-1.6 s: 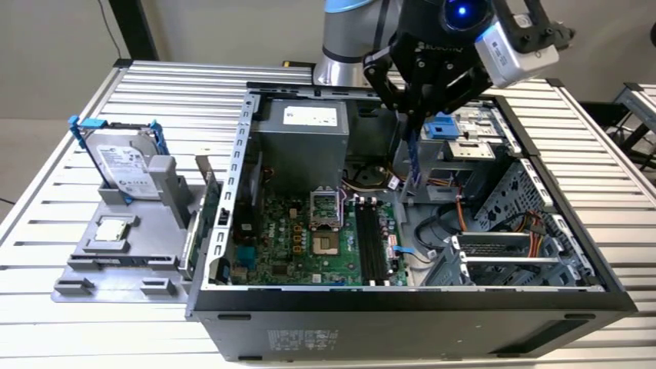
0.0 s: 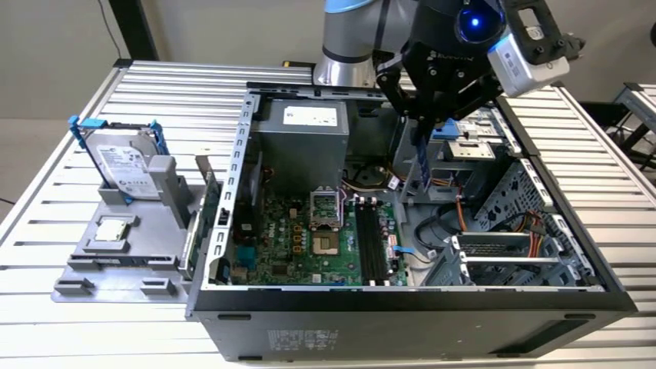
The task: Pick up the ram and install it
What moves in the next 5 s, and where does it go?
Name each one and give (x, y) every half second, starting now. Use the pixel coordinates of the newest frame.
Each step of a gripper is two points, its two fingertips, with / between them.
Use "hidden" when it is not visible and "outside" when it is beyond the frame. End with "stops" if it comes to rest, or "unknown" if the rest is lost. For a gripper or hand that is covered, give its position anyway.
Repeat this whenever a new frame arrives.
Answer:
RAM stick: (420, 150) (422, 152) (423, 155) (423, 155) (423, 156) (423, 156) (422, 159) (420, 162) (419, 166) (417, 169) (415, 173)
gripper: (418, 140)/(418, 140) (420, 143)/(420, 143) (420, 145)/(420, 145) (419, 146)/(419, 146) (419, 146)/(419, 146) (419, 146)/(419, 146) (418, 148)/(418, 148) (417, 152)/(417, 152) (416, 155)/(416, 155) (415, 158)/(415, 158) (414, 162)/(414, 162)

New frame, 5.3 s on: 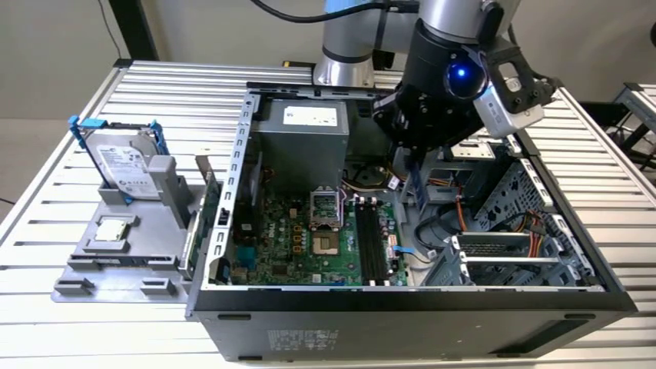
RAM stick: (414, 175) (413, 180) (411, 184) (408, 188) (406, 192) (404, 196) (402, 200) (400, 203) (398, 207) (396, 211) (395, 213)
gripper: (412, 164)/(412, 164) (411, 170)/(411, 170) (409, 174)/(409, 174) (407, 179)/(407, 179) (406, 184)/(406, 184) (404, 188)/(404, 188) (401, 192)/(401, 192) (399, 198)/(399, 198) (398, 205)/(398, 205) (397, 210)/(397, 210) (395, 213)/(395, 213)

